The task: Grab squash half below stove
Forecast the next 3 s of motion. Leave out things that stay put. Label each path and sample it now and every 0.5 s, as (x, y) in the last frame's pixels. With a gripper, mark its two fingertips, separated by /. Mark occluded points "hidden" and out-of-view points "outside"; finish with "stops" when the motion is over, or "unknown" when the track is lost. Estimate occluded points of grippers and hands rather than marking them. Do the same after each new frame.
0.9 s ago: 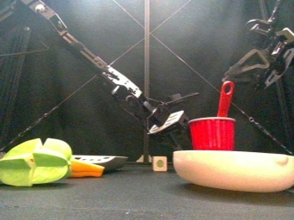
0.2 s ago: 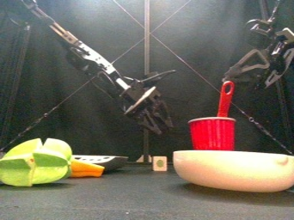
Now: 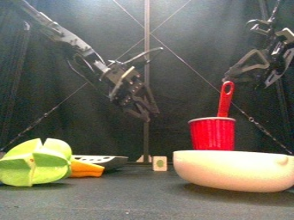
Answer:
robot's left gripper: (145, 113)/(152, 106) (108, 108)/(99, 100) (106, 104)/(99, 94) (99, 108)/(97, 101) (87, 132)/(80, 130) (83, 147)/(75, 149) (82, 152)/(75, 155)

